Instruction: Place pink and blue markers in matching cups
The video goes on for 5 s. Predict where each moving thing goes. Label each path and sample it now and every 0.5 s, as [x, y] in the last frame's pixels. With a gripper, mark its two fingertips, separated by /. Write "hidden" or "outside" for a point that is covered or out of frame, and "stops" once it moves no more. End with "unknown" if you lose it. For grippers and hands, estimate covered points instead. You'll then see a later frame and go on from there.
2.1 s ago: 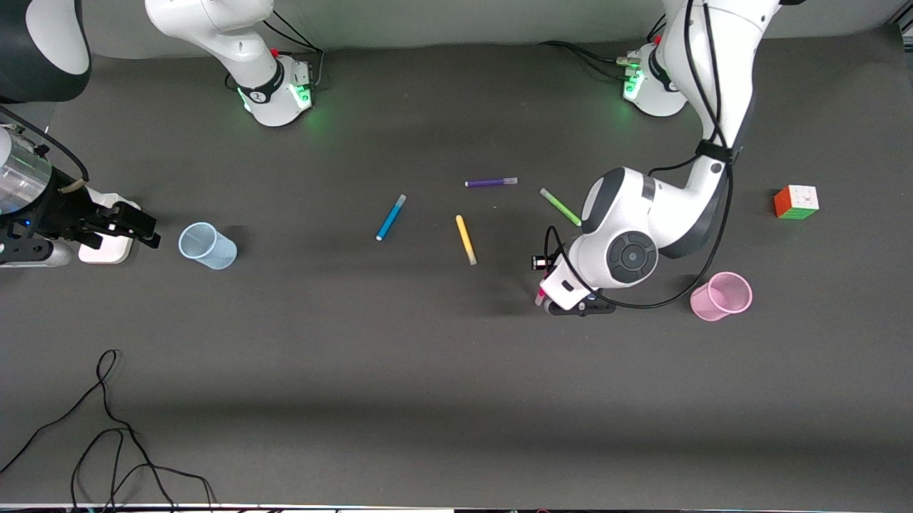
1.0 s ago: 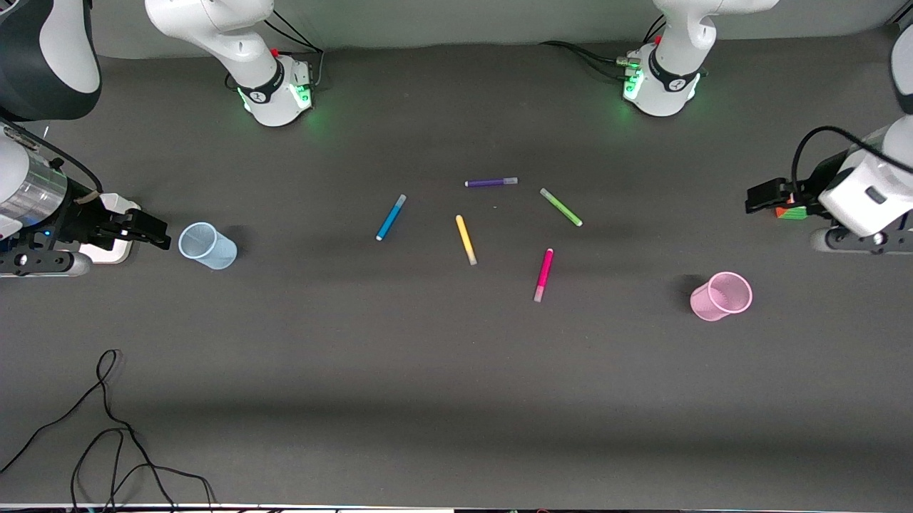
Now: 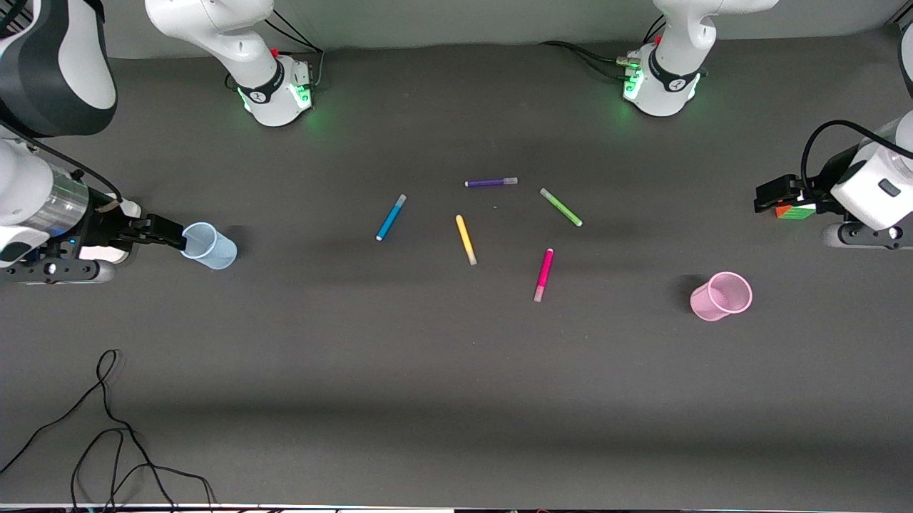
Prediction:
blue marker: [391, 218] [391, 218] [391, 218] [391, 218] [391, 218] [391, 218] [391, 218] [390, 217] [384, 215] [379, 212] [278, 216]
robot's left gripper: [759, 207]/[816, 208] [764, 208]/[822, 209] [764, 207]/[823, 210] [764, 206]/[822, 210] [764, 207]/[821, 211] [761, 207]/[819, 211] [718, 202]/[772, 211] [639, 182]/[690, 203] [589, 200]/[634, 222] [553, 231]/[590, 252] [541, 247]/[574, 267]
robot's right gripper: [134, 246]/[184, 244] [186, 241]/[232, 240] [299, 235]/[339, 238] [340, 234]/[374, 243] [357, 227]/[389, 240] [362, 231]/[391, 243] [370, 232]/[389, 240] [375, 233]/[387, 238] [381, 231]/[387, 234] [367, 229]/[374, 231] [267, 228]/[276, 230]

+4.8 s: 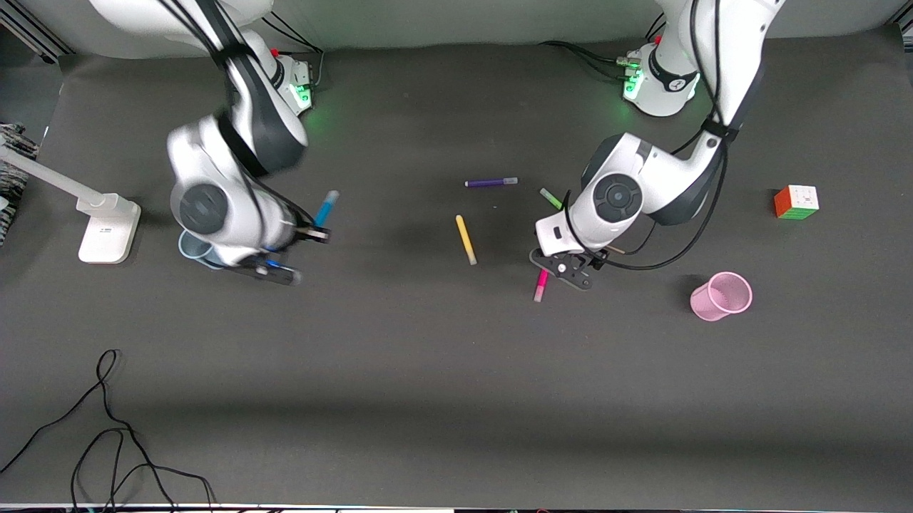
blue marker: [321, 217] [224, 215] [166, 235] [182, 241] [196, 246] [203, 250] [211, 255] stops
pink marker: [544, 275] [544, 275] [544, 275] [544, 275] [561, 273] [647, 264] [732, 254] [750, 251] [736, 251] [731, 265] [726, 280]
robot's left gripper: [545, 242]/[580, 262] [535, 254]/[568, 271] [532, 255]/[563, 269] [541, 257]/[555, 263] [547, 259]/[553, 261] [599, 259]/[607, 261] [721, 231]/[730, 231] [745, 227]/[754, 227] [735, 229]/[743, 229] [729, 242]/[737, 242] [722, 249]/[746, 249]
robot's right gripper: [308, 231]/[315, 233] [209, 228]/[218, 230] [146, 252]/[155, 252] [171, 259]/[179, 259] [176, 257]/[184, 256] [166, 258]/[194, 256] [149, 252]/[194, 249] [137, 215]/[188, 207] [120, 194]/[176, 184] [124, 204]/[176, 195] [123, 211]/[173, 203]

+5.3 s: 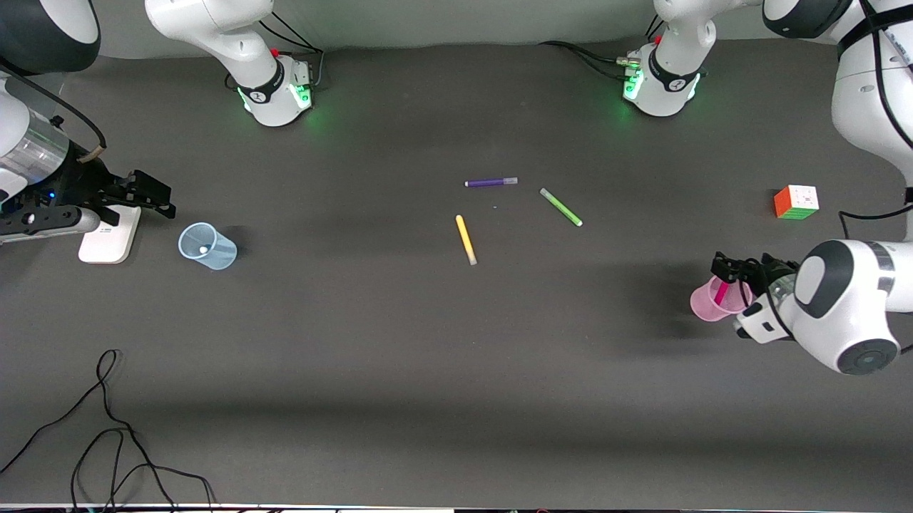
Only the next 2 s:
robot's left gripper: [720, 254]/[761, 256] [743, 262]/[792, 261] [767, 238]/[822, 237] [769, 227]/[825, 226] [756, 222]/[813, 223]

